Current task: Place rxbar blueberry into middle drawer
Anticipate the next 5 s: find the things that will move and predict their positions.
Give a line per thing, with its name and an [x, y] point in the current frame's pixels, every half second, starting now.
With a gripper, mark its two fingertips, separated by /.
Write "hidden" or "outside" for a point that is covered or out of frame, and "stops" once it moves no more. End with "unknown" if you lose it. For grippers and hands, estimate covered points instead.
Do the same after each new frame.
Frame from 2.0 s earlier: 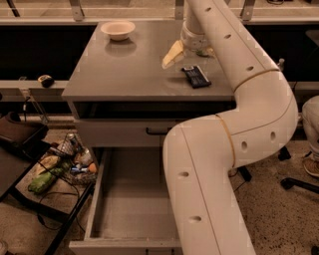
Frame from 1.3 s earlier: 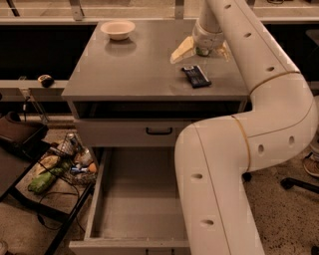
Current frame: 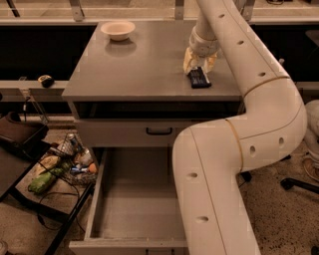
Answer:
dark blue rxbar snack bar: [199, 77] [198, 74] [193, 62] [174, 32] [169, 23] [167, 21] [166, 20] [173, 29] [182, 38] [178, 29] [161, 30]
robot gripper with yellow fingers: [187, 73]/[207, 72] [185, 70]/[204, 68] [178, 59]/[198, 56] [159, 29]/[179, 25] [153, 20]/[174, 16] [152, 19]/[173, 15] [151, 19]/[173, 15] [157, 24]/[184, 23] [167, 28]/[193, 34] [163, 18]/[193, 23] [146, 18]/[179, 23]

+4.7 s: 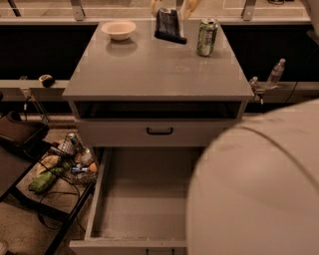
dark blue rxbar snack bar: [170, 26] [157, 32] [154, 51] [155, 82] [156, 124] [159, 160] [161, 167] [167, 168] [184, 172] [190, 186] [188, 194]
robot gripper with yellow fingers: [154, 15]/[185, 19] [141, 19]/[176, 25] [139, 37]/[172, 44] [142, 66]/[172, 77] [146, 108]/[171, 121] [151, 144]/[173, 158] [154, 153]/[174, 165] [160, 155]/[179, 167] [178, 160]/[195, 171] [186, 174]/[200, 186] [185, 182]/[199, 193]

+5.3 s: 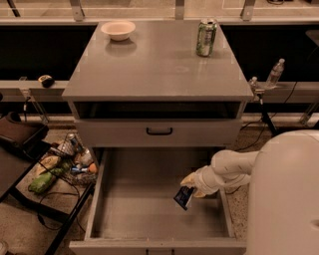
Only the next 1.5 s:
robot gripper with yellow fingers: [181, 184]/[195, 196] [181, 185]/[195, 196] [181, 185]/[195, 196] [173, 172]/[208, 206]

